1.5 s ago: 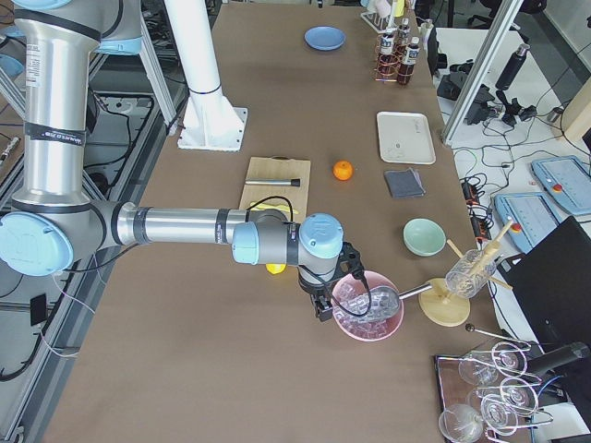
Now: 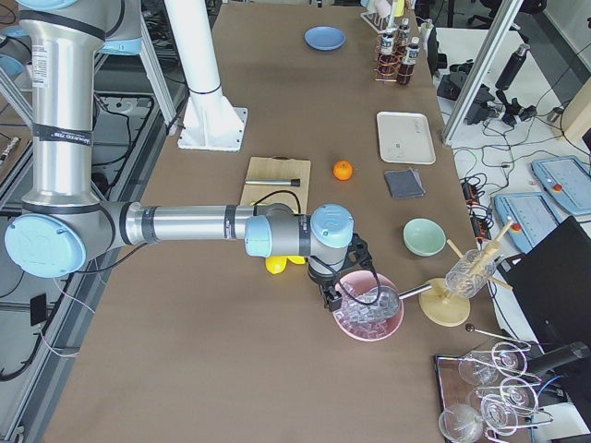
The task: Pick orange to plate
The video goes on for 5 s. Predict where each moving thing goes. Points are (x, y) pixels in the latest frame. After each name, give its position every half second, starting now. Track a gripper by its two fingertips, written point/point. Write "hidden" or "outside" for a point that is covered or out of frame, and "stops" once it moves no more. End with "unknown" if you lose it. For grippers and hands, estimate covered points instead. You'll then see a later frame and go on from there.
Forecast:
blue plate: (325, 38) (325, 38) (325, 38) (325, 38) (326, 38) (327, 39) (329, 40) (338, 41) (336, 65) (324, 91) (309, 115)
robot's left gripper: (319, 3)/(317, 11) (325, 8)/(323, 16) (332, 16)/(330, 24) (329, 23)/(327, 30) (328, 27)/(326, 34) (327, 31)/(326, 34) (327, 33)/(327, 33) (334, 33)/(334, 33) (329, 53)/(329, 53) (316, 91)/(316, 92) (302, 108)/(302, 108)
robot's right gripper: (313, 276)/(328, 305) (317, 268)/(329, 297) (319, 259)/(332, 288) (320, 254)/(333, 283) (320, 252)/(333, 281) (318, 253)/(331, 282) (319, 249)/(332, 277) (325, 210)/(338, 235) (329, 176)/(338, 199) (328, 162)/(333, 181) (331, 158)/(335, 176)

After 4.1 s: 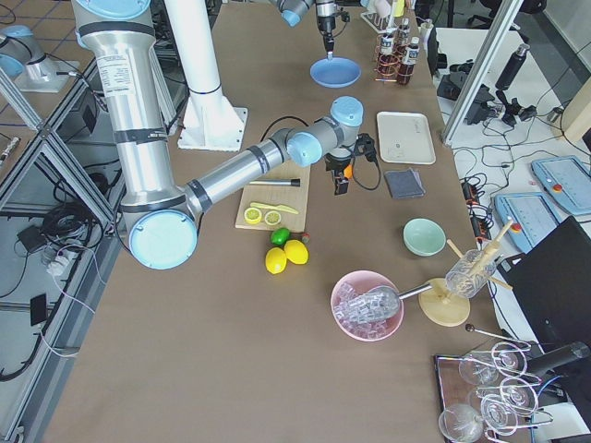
orange: (343, 170) (343, 170) (343, 170) (343, 170) (337, 156) (329, 137) (315, 124) (304, 121) (304, 123) stops
blue plate: (335, 72) (320, 97) (307, 120) (307, 123) (308, 125) stops
robot's left gripper: (327, 63)/(327, 64) (310, 99)/(311, 99) (301, 109)/(301, 110) (300, 111)/(301, 111) (301, 113)/(301, 113) (303, 104)/(305, 109) (317, 83)/(318, 89) (322, 77)/(323, 84) stops
robot's right gripper: (328, 172)/(337, 194) (327, 159)/(332, 178) (333, 157)/(338, 175) (340, 160)/(344, 176) (343, 162)/(346, 175) (338, 135)/(340, 149) (311, 114)/(311, 127) (305, 116)/(304, 128) (306, 121)/(305, 132) (306, 121)/(306, 133) (315, 112)/(313, 128)

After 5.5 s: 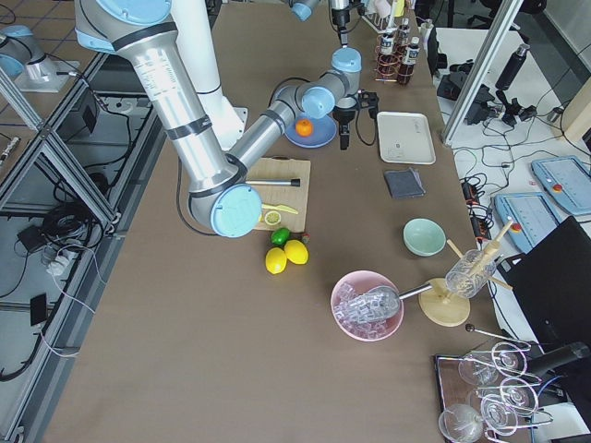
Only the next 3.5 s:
robot's left gripper: (339, 53)/(341, 58) (339, 15)/(337, 21) outside outside stops
robot's right gripper: (342, 131)/(343, 150) (358, 226)/(368, 252) (344, 293)/(356, 327) (326, 308)/(335, 345) (324, 307)/(332, 344) (320, 310)/(329, 346) stops

